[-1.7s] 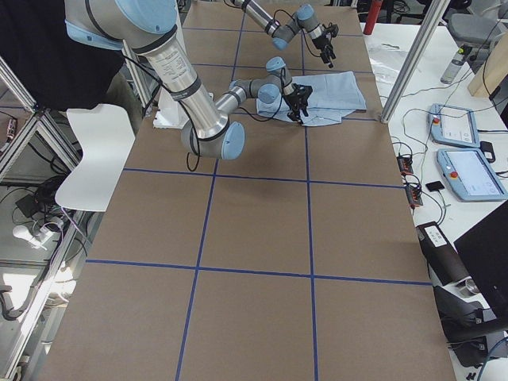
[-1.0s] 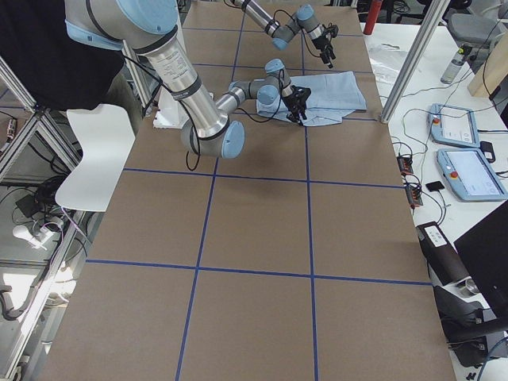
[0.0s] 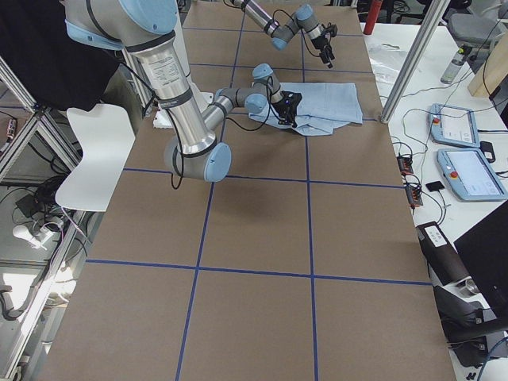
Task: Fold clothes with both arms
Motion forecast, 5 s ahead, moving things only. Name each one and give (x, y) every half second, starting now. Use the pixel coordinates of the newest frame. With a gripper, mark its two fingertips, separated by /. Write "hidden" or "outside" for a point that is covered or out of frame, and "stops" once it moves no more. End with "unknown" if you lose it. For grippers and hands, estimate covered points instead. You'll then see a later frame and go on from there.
robot's left gripper: (333, 61)/(331, 68) (333, 61)/(330, 68) (330, 62)/(327, 69) (329, 55)/(323, 63) (323, 43)/(316, 51) stops
robot's right gripper: (296, 126)/(296, 126) (290, 135)/(290, 135) (292, 117)/(289, 126) (295, 98)/(294, 108) (294, 97)/(296, 104) (285, 103)/(288, 108) (280, 109)/(284, 113) (280, 112)/(284, 115) (280, 113)/(284, 117) (281, 115)/(285, 118) (283, 119)/(287, 122)

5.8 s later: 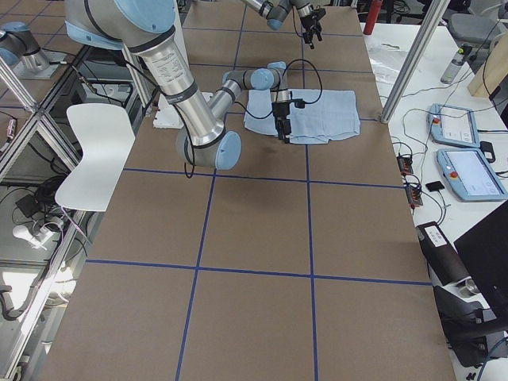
robot's left gripper: (321, 42)/(313, 50) (319, 43)/(313, 49) (295, 49)/(290, 52) (268, 60)/(266, 63) (253, 81)/(254, 86) (254, 86)/(255, 90) (254, 87)/(256, 92) (254, 89)/(255, 93) stops
robot's right gripper: (281, 140)/(287, 144) (282, 119)/(288, 126) (276, 110)/(279, 124) (273, 116)/(271, 133) (272, 115)/(269, 133) (272, 115)/(269, 132) (271, 115)/(268, 133) (271, 115)/(268, 133) (269, 115)/(266, 132) (262, 111)/(254, 126) (256, 108)/(245, 118)

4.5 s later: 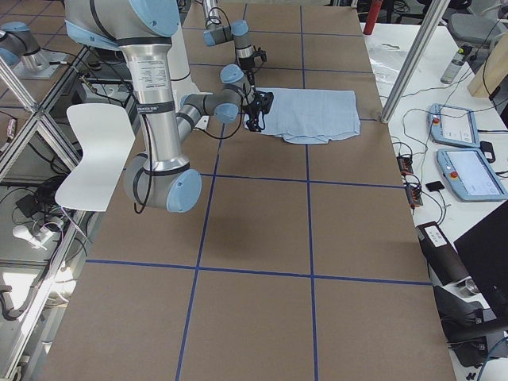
light blue shirt: (302, 115) (302, 115) (302, 115) (302, 115) (302, 115) (302, 115) (300, 114) (292, 112) (285, 109) stops
robot's left gripper: (254, 92)/(254, 92) (255, 91)/(255, 91) (255, 91)/(255, 91) (255, 91)/(255, 91) (255, 91)/(255, 91) (255, 91)/(255, 91) (255, 91)/(255, 91) (254, 90)/(254, 91) (248, 77)/(248, 77) (233, 63)/(233, 63) (236, 63)/(236, 63)
robot's right gripper: (263, 111)/(254, 126) (256, 108)/(245, 118) (254, 112)/(244, 121) (252, 114)/(241, 123) (251, 115)/(241, 123) (252, 117)/(242, 124) (249, 119)/(247, 120) (251, 118)/(251, 118) (247, 109)/(247, 109) (233, 97)/(233, 97) (235, 92)/(235, 92)

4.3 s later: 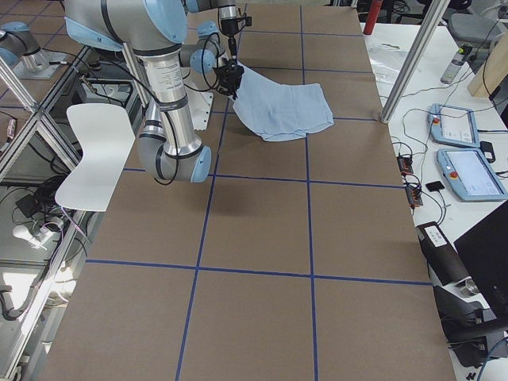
light blue shirt: (279, 107) (281, 108) (282, 108) (283, 109) (286, 109) (289, 109) (291, 108) (294, 107) stops
robot's left gripper: (236, 66)/(236, 66) (233, 62)/(233, 62) (247, 64)/(247, 64) (266, 64)/(266, 64) (284, 69)/(284, 69) (297, 76)/(297, 76) (302, 81)/(302, 82) (307, 79)/(307, 79) (312, 82)/(312, 82) (317, 74)/(317, 79) (311, 64)/(310, 72)
robot's right gripper: (236, 100)/(236, 100) (232, 93)/(232, 93) (249, 90)/(249, 90) (274, 88)/(274, 88) (292, 94)/(292, 94) (298, 100)/(298, 100) (303, 101)/(302, 101) (308, 102)/(308, 103) (310, 106)/(310, 106) (315, 97)/(312, 107) (305, 98)/(301, 110)

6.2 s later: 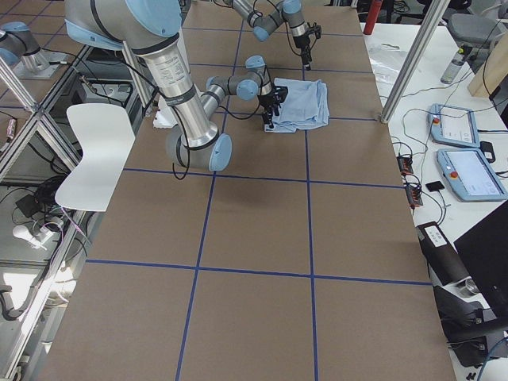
robot's left gripper: (311, 63)/(309, 71) (308, 65)/(307, 73) (297, 73)/(296, 82) (291, 76)/(290, 86) (288, 71)/(286, 81) (288, 60)/(284, 70) (289, 43)/(284, 53) (292, 8)/(284, 17) outside outside outside
robot's right gripper: (277, 117)/(272, 128) (278, 114)/(273, 126) (285, 104)/(280, 117) (287, 101)/(282, 115) (287, 103)/(282, 116) (291, 104)/(287, 117) (303, 122)/(304, 136) (307, 159)/(312, 177) (278, 212)/(283, 237) (237, 244)/(236, 272) (236, 238)/(235, 266)

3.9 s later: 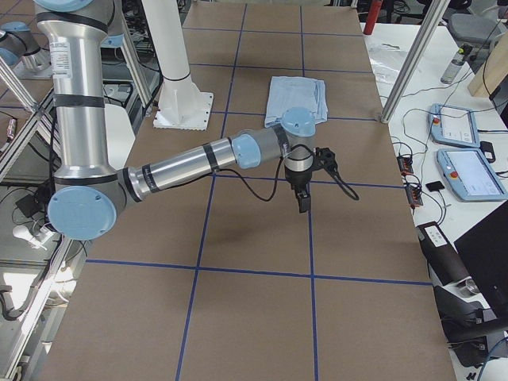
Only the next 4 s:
robot's right gripper: (285, 204)/(292, 227) (239, 243)/(238, 271) (236, 239)/(235, 267) stops

